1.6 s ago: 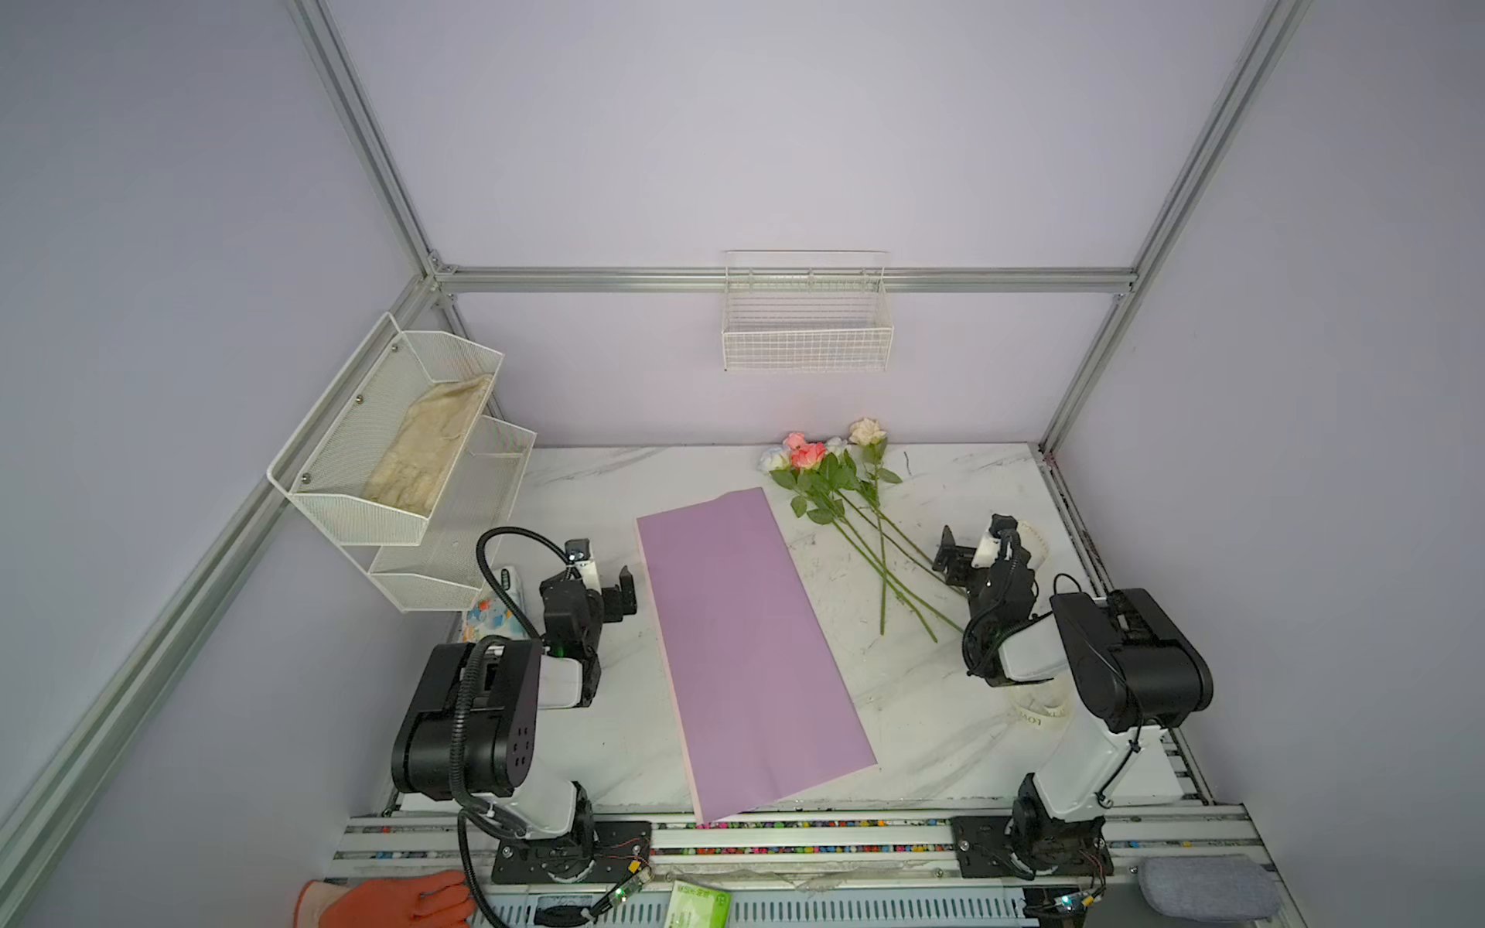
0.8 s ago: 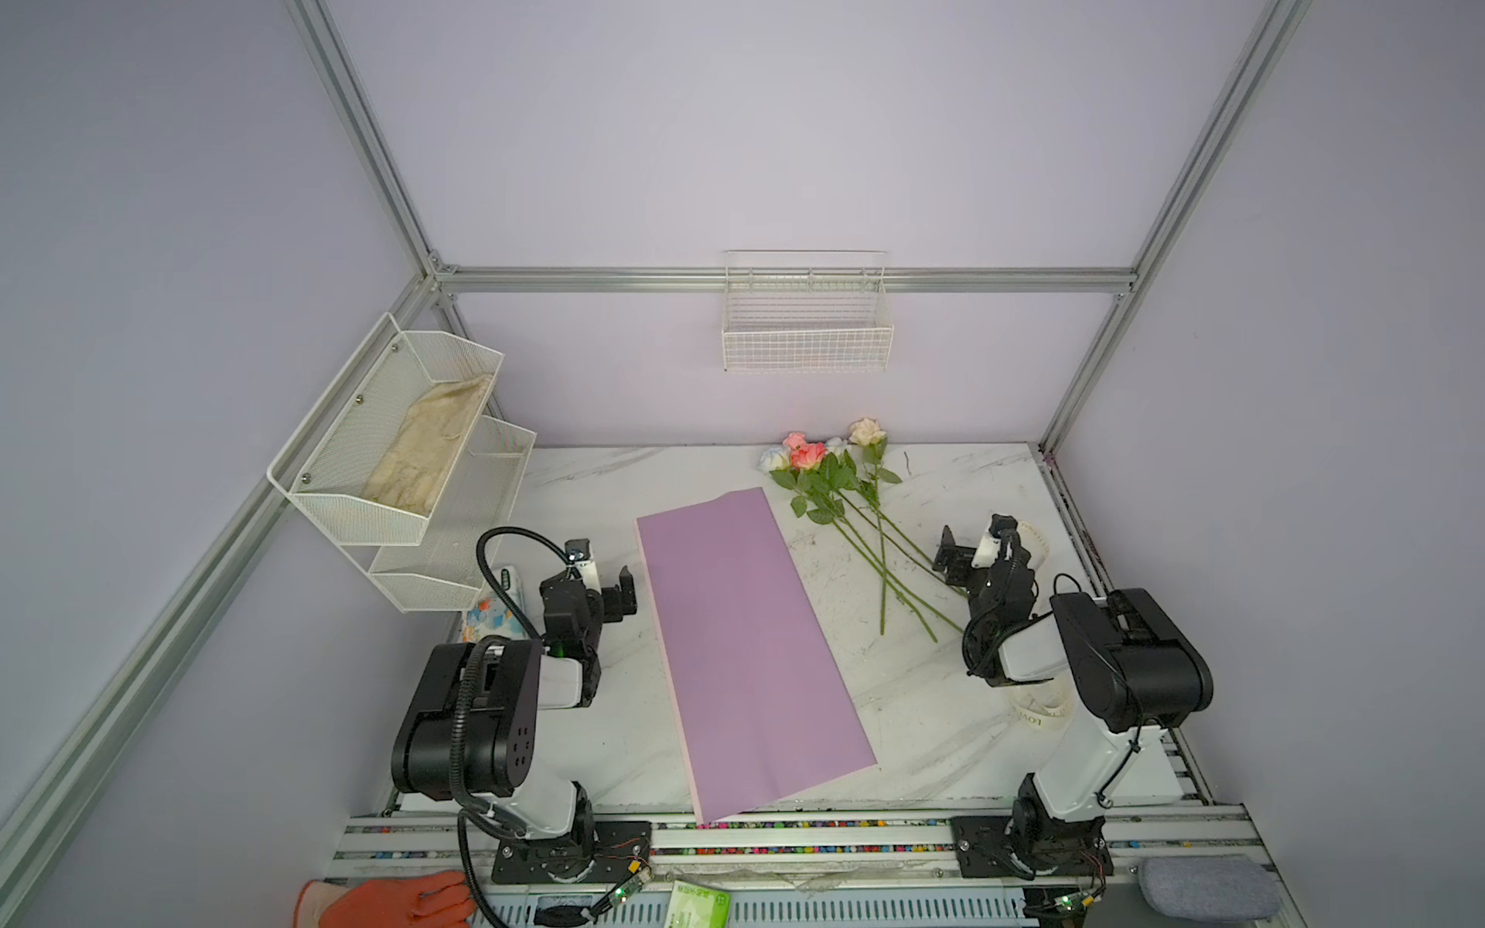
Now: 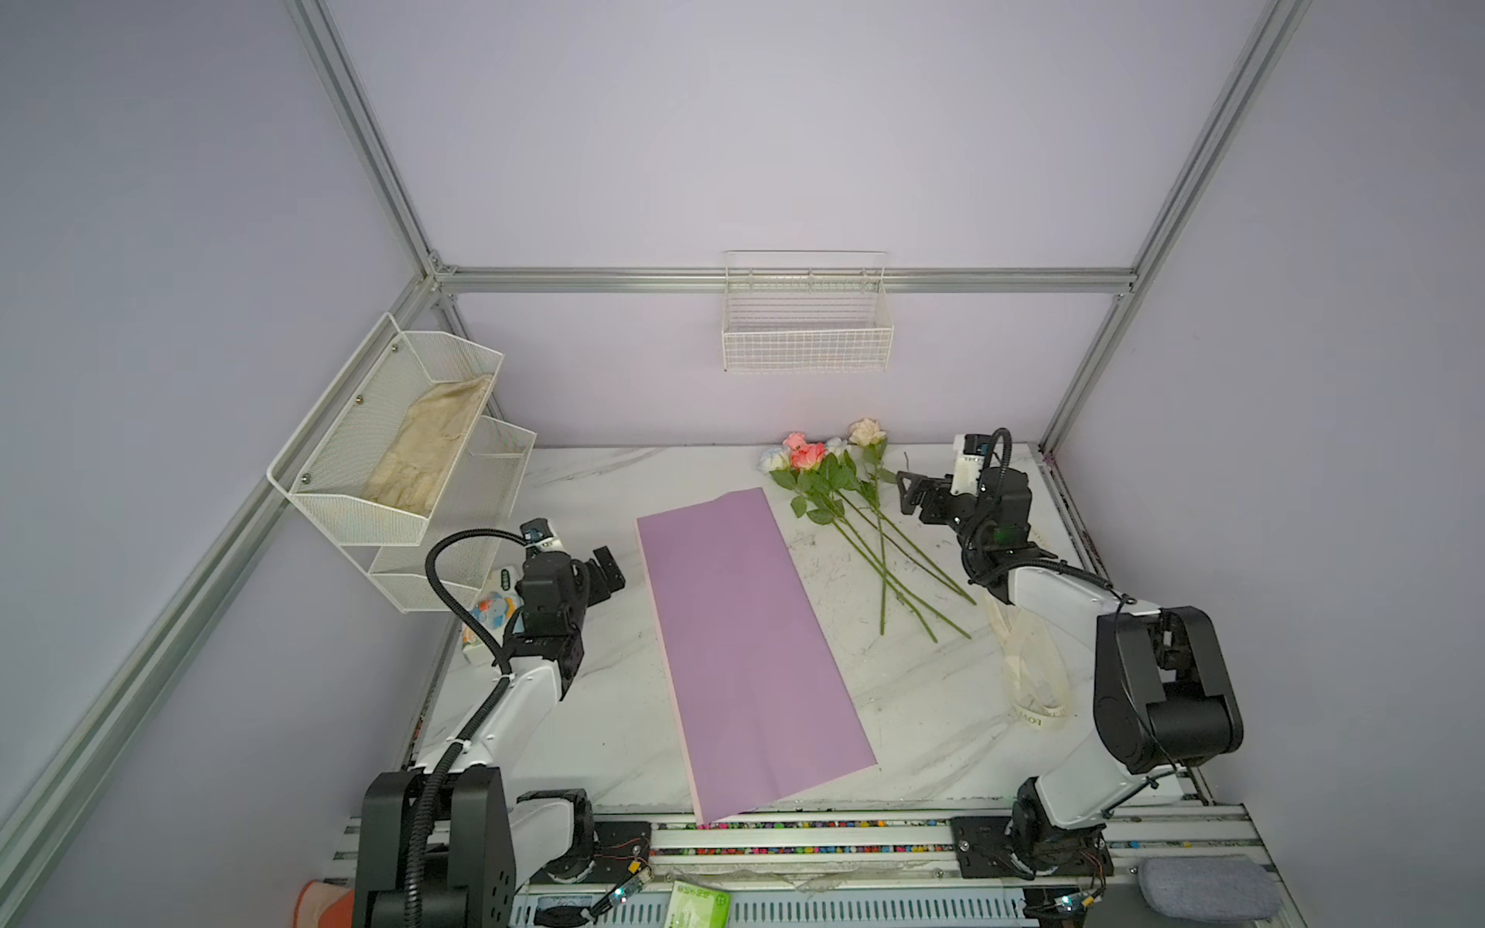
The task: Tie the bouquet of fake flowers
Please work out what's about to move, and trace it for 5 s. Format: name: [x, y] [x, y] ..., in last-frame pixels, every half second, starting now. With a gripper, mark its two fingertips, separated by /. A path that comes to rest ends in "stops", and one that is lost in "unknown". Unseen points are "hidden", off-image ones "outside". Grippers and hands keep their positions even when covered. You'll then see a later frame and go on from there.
purple and pink wrapping paper: [747, 650] [747, 650] [747, 650] [747, 650] [747, 650] [747, 650] [742, 635] [735, 623] stops
bouquet of fake flowers: [851, 501] [853, 501] [854, 501] [892, 493] [903, 492] stops
cream ribbon: [1026, 633] [1026, 633] [1026, 633] [1045, 616] [1056, 606] stops
robot's left gripper: [553, 572]/[608, 551] [626, 616]/[672, 594] [635, 643]/[684, 622] [651, 655]/[700, 638] [655, 659]/[702, 640] [666, 665]/[709, 643] [676, 662]/[717, 641] [663, 661]/[705, 632] [676, 660]/[709, 632] [673, 673]/[707, 642] [672, 673]/[709, 640]
robot's right gripper: [893, 476]/[936, 478] [806, 525]/[840, 531] [785, 517]/[820, 525] [860, 496]/[894, 511] [859, 516]/[894, 529] [814, 604]/[838, 609] [797, 604]/[811, 608] [782, 575]/[796, 578] stops

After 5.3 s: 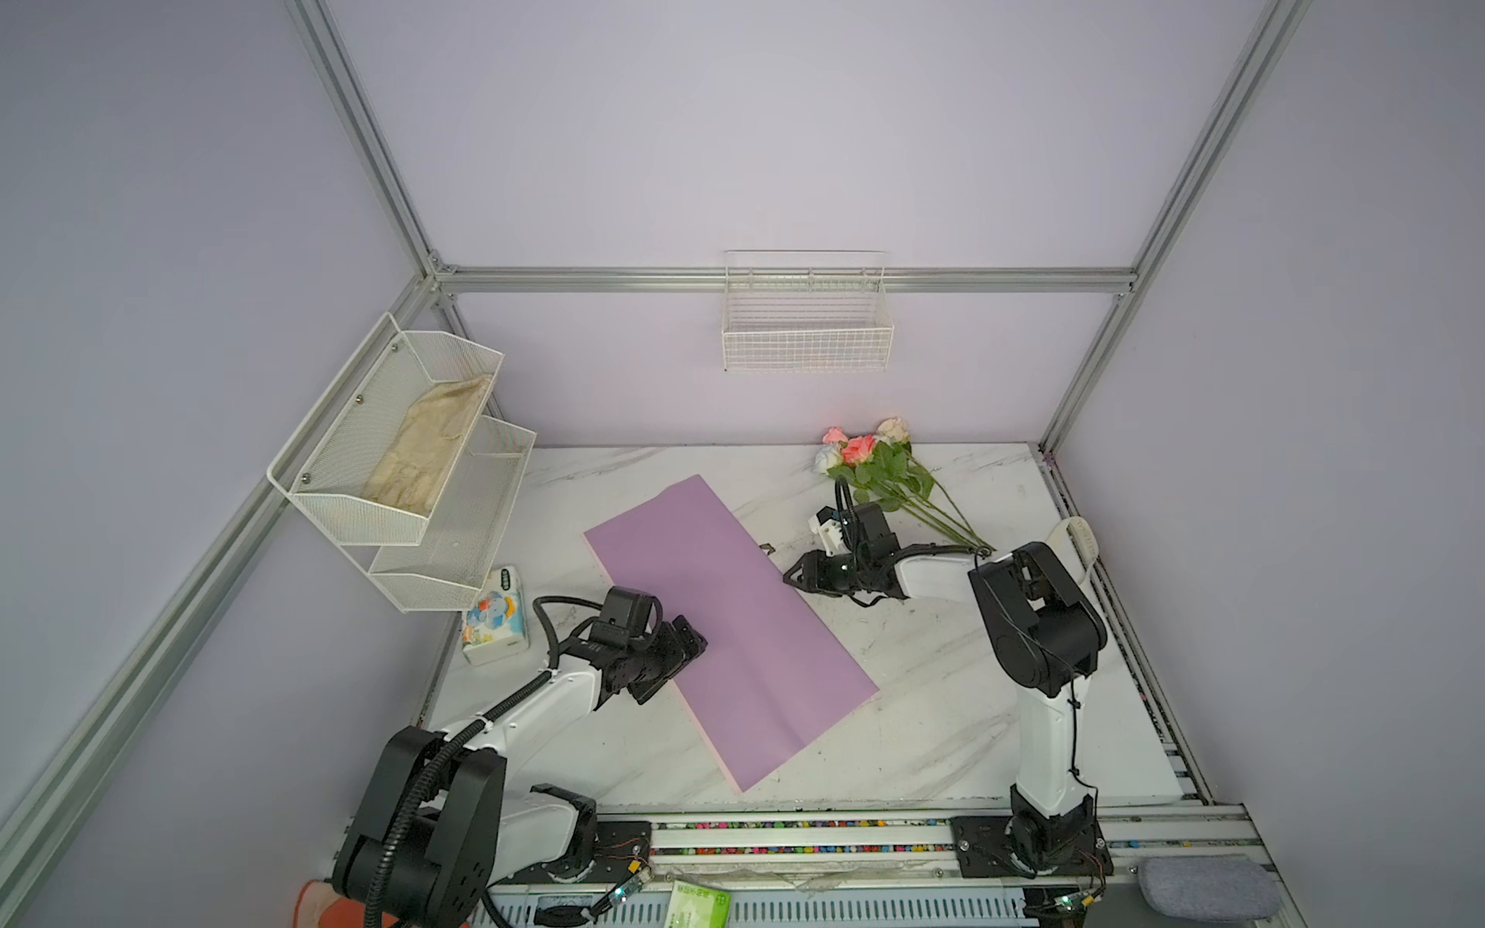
robot's left gripper: [667, 677]/[705, 644] [674, 672]/[707, 643] [670, 675]/[704, 646] [675, 674]/[707, 646] [686, 662]/[717, 634] [685, 663]/[718, 634] [674, 677]/[709, 647] [685, 675]/[718, 647] [698, 665]/[725, 641] [683, 670]/[712, 643] [672, 728]/[705, 700]
robot's right gripper: [784, 580]/[797, 583] [785, 582]/[798, 585] [786, 584]/[798, 586] [786, 584]/[798, 587] [785, 586]/[797, 589] [805, 593]/[827, 597] [806, 601]/[826, 604] [803, 606]/[816, 607] [802, 610]/[811, 611] [804, 615]/[816, 616] [802, 650]/[817, 652]

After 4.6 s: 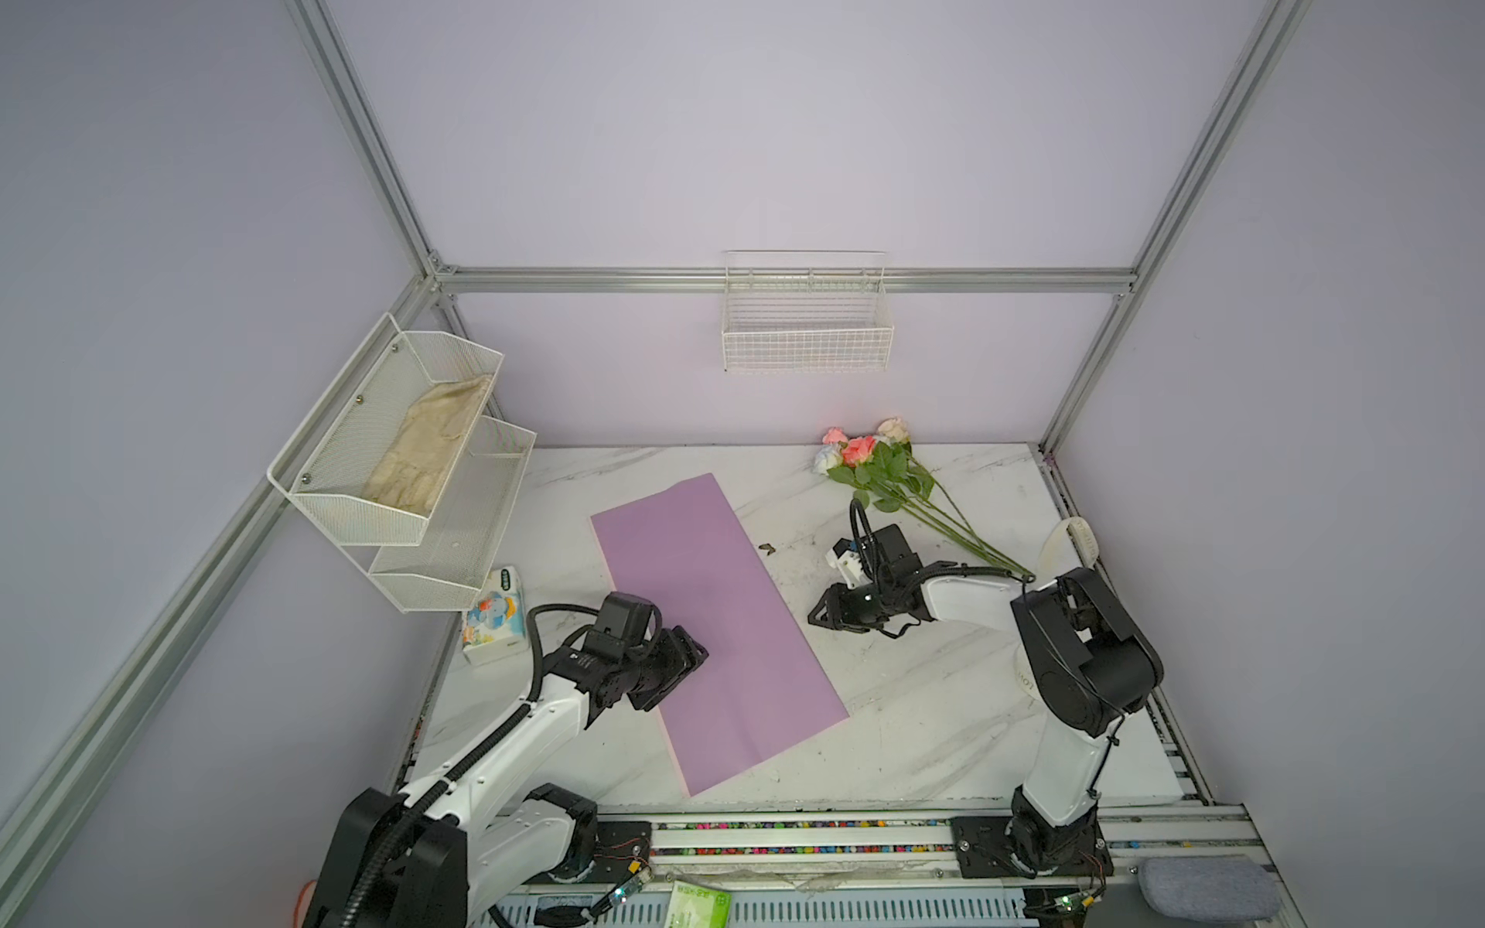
purple and pink wrapping paper: [715, 629] [715, 629] [715, 629] [715, 629] [715, 629] [716, 627] [723, 617] [726, 611] [685, 610] [664, 610] [664, 610]
robot's left gripper: [676, 683]/[707, 655] [670, 735]/[704, 707] [670, 748]/[705, 721] [677, 740]/[710, 715] [674, 744]/[709, 718] [673, 745]/[710, 720] [697, 728]/[731, 702] [707, 718]/[733, 693] [706, 709]/[728, 687] [627, 694]/[662, 669] [596, 694]/[633, 670]
robot's right gripper: [808, 621]/[820, 623] [799, 650]/[815, 652] [796, 646]/[812, 648] [795, 645]/[811, 647] [795, 645]/[811, 646] [793, 643]/[809, 645] [793, 643]/[805, 645] [795, 644]/[805, 644] [799, 643]/[807, 644] [752, 660]/[769, 663] [723, 630]/[743, 638]

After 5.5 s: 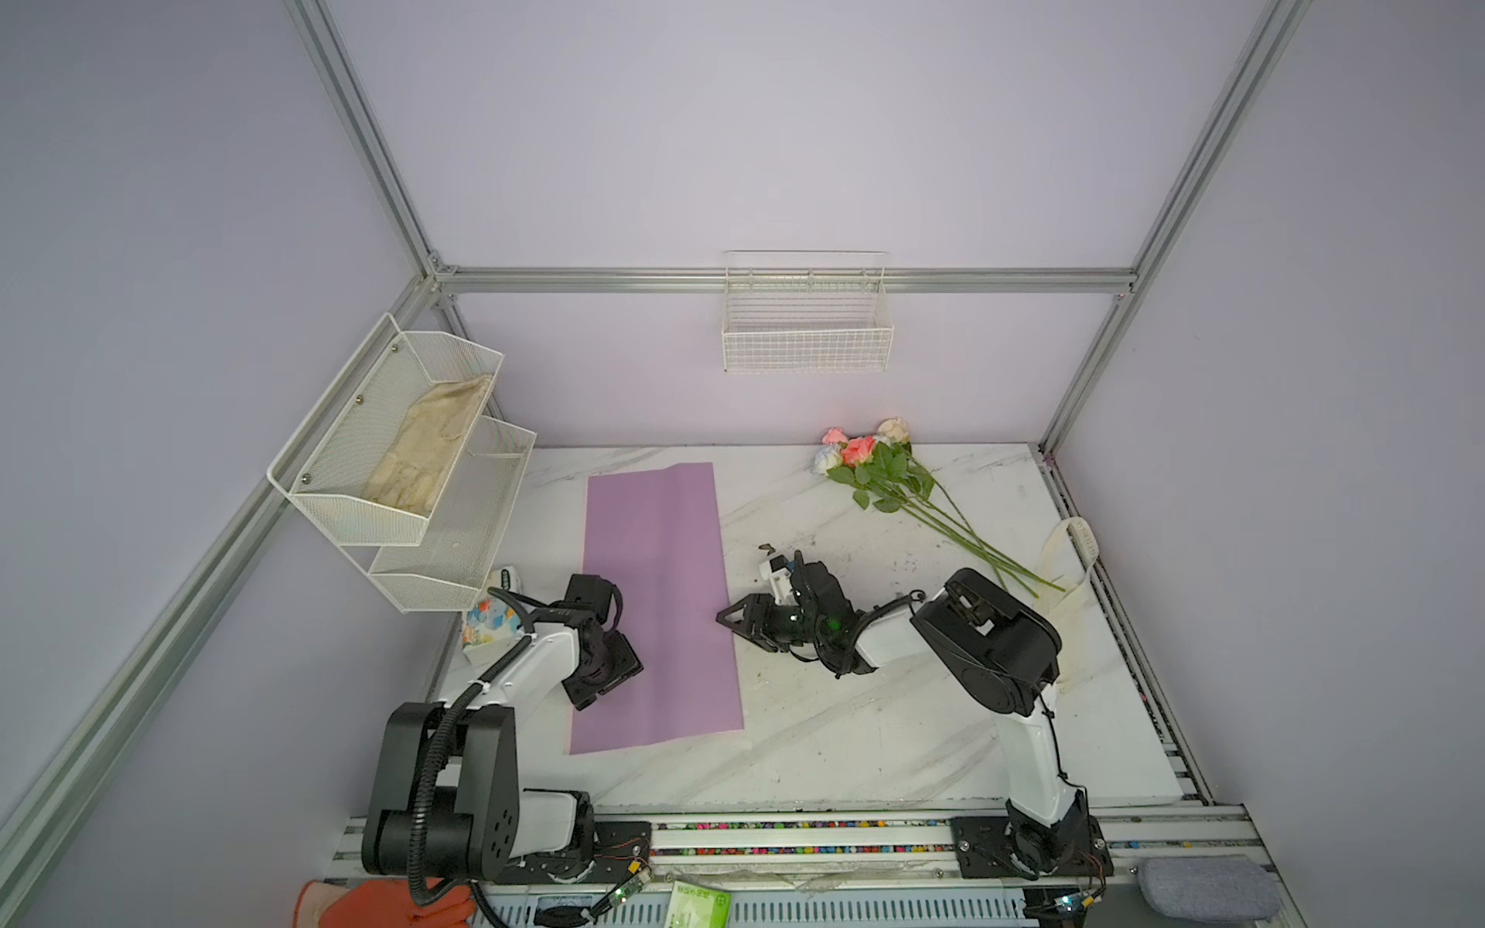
purple and pink wrapping paper: [654, 608] [655, 607] [657, 606] [657, 608] [683, 597] [724, 586] [735, 592] stops
robot's left gripper: [602, 700]/[636, 677] [605, 702]/[638, 680] [675, 650]/[702, 631] [680, 648]/[704, 631] [683, 651]/[708, 632] [663, 688]/[696, 663] [671, 693]/[701, 667] [695, 683]/[718, 659] [700, 681]/[712, 666] [702, 681]/[707, 675] [701, 682]/[706, 677]
robot's right gripper: [717, 621]/[731, 631] [726, 636]/[743, 646] [722, 624]/[741, 632] [707, 624]/[721, 631] [730, 645]/[731, 645] [798, 606]/[798, 606] [808, 614]/[808, 614] [808, 619]/[809, 619] [808, 618]/[809, 619] [805, 609]/[813, 614] [821, 582]/[839, 584]

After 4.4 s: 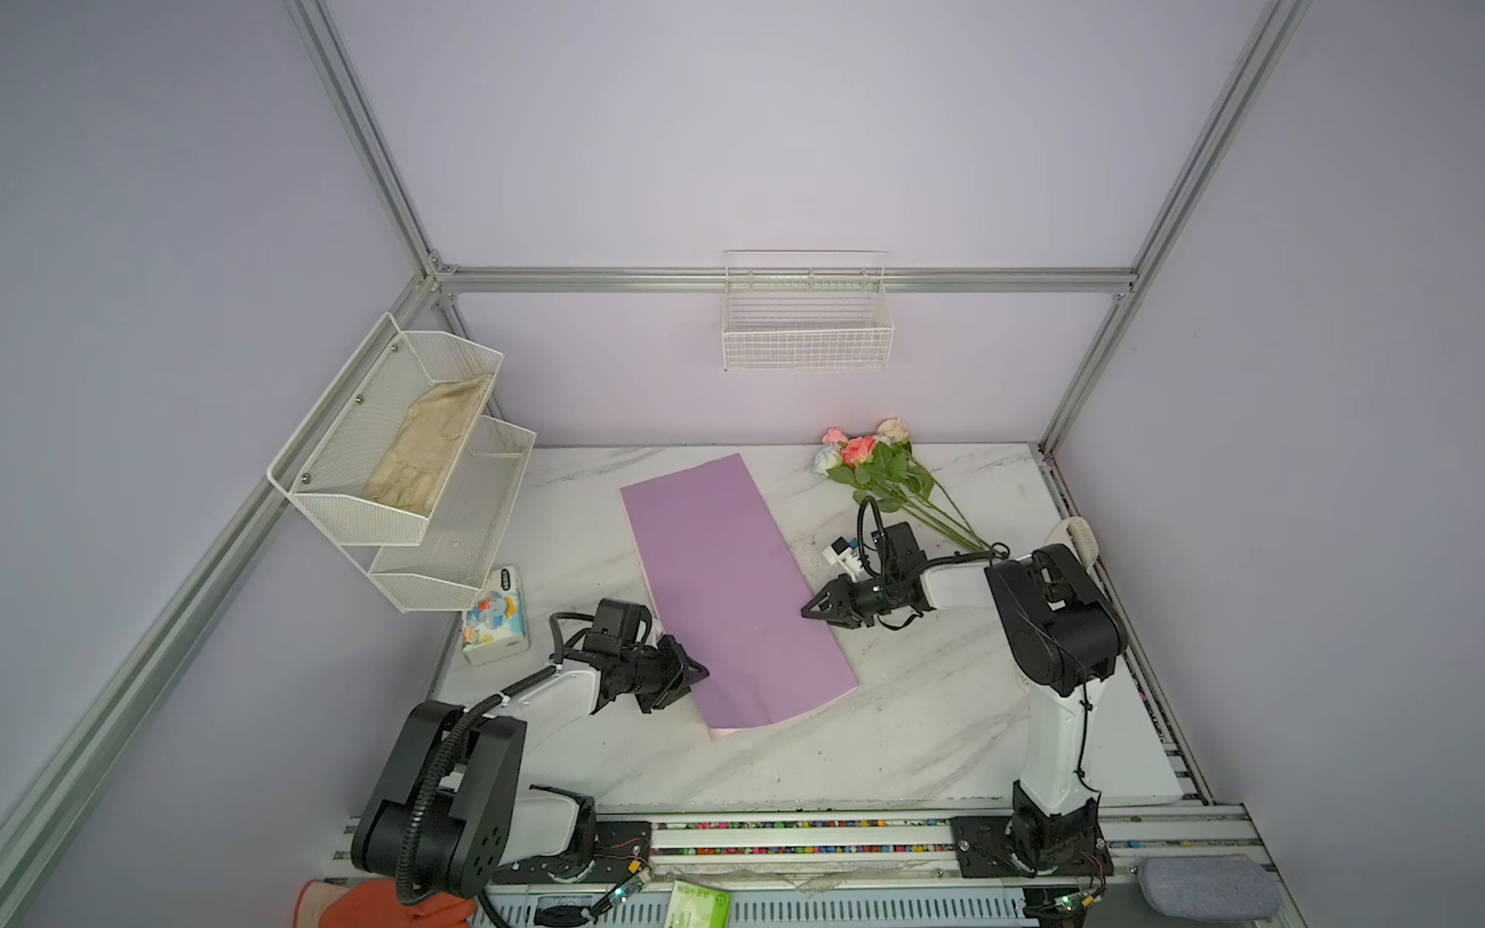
purple and pink wrapping paper: [733, 594] [733, 594] [733, 594] [733, 594] [725, 601] [736, 591] [755, 578] [762, 568] stops
robot's left gripper: [701, 681]/[708, 674] [701, 682]/[706, 677] [701, 681]/[706, 675] [701, 681]/[706, 675] [678, 693]/[712, 656] [660, 644]/[692, 619] [711, 630]/[739, 619] [717, 654]/[740, 645] [736, 700]/[760, 691] [711, 725]/[741, 715] [658, 654]/[688, 638]
robot's right gripper: [804, 612]/[811, 617] [821, 588]/[839, 592] [724, 720]/[738, 688] [711, 725]/[717, 708] [734, 689]/[734, 689] [813, 571]/[813, 570] [890, 550]/[890, 550] [939, 546]/[939, 546] [941, 552]/[942, 553] [931, 535]/[957, 547] [772, 560]/[793, 559]

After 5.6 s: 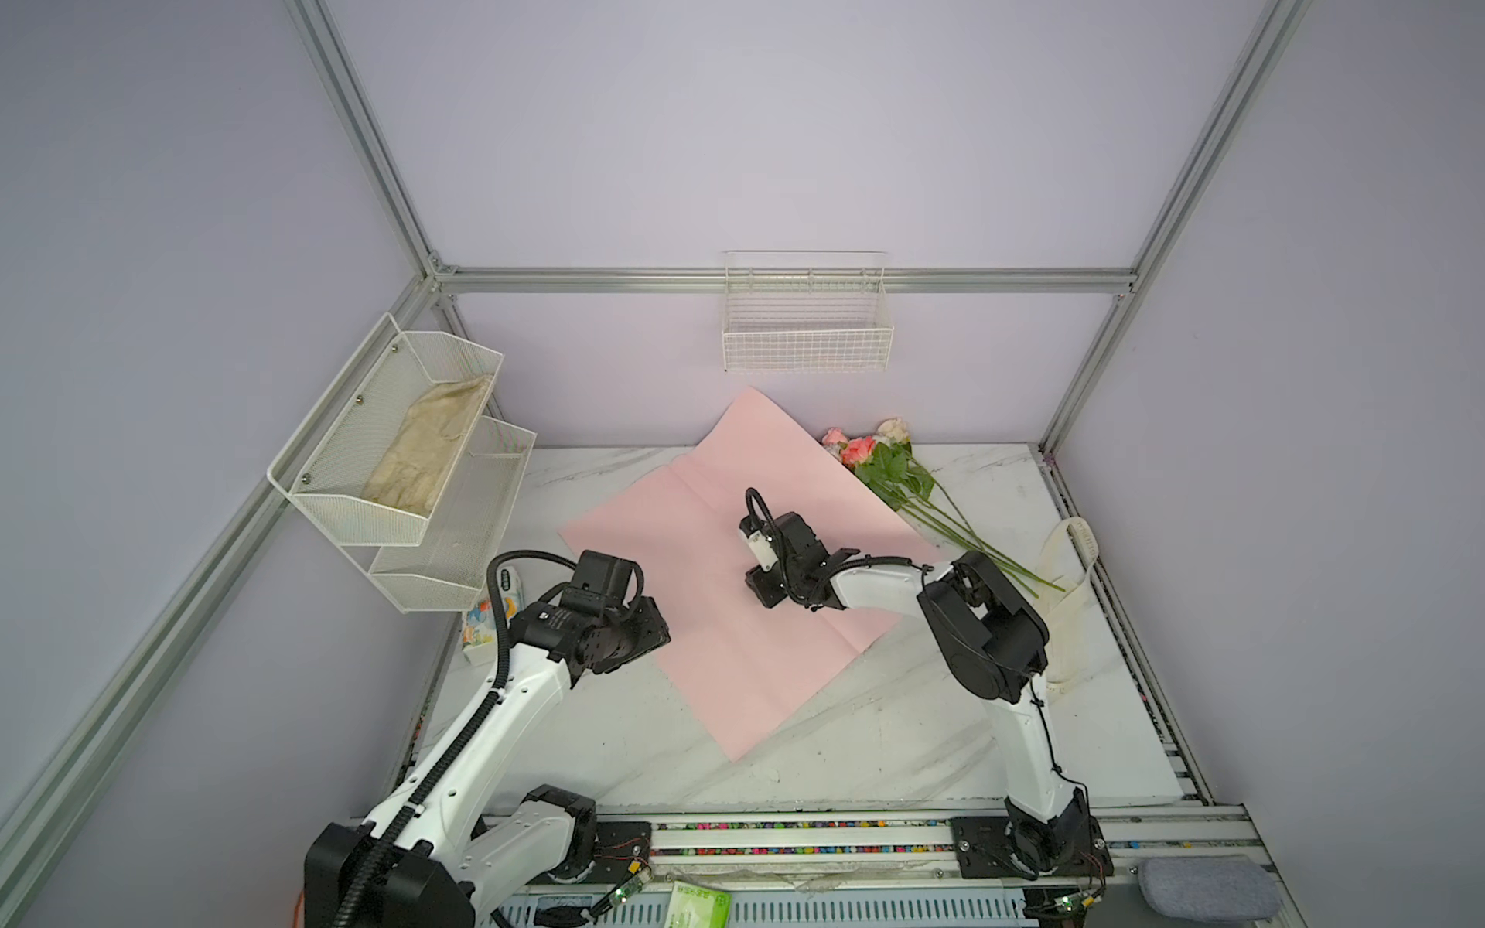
purple and pink wrapping paper: [752, 571] [752, 571] [752, 571] [754, 571] [756, 572] [758, 573] [747, 612] [758, 625] stops
robot's left gripper: [635, 643]/[667, 627] [639, 632]/[675, 615] [682, 554]/[720, 541] [691, 557]/[728, 544] [691, 539]/[729, 526] [677, 552]/[717, 538] [669, 556]/[710, 542] [691, 576]/[725, 562] [703, 598]/[733, 586] [692, 615]/[722, 604] [688, 607]/[719, 593]
robot's right gripper: [746, 590]/[762, 576] [758, 645]/[767, 629] [847, 586]/[872, 590] [864, 635]/[882, 655] [861, 619]/[871, 635] [861, 625]/[862, 626] [871, 651]/[872, 652] [897, 643]/[897, 644] [902, 647]/[916, 659] [814, 589]/[826, 592] [776, 606]/[788, 605]

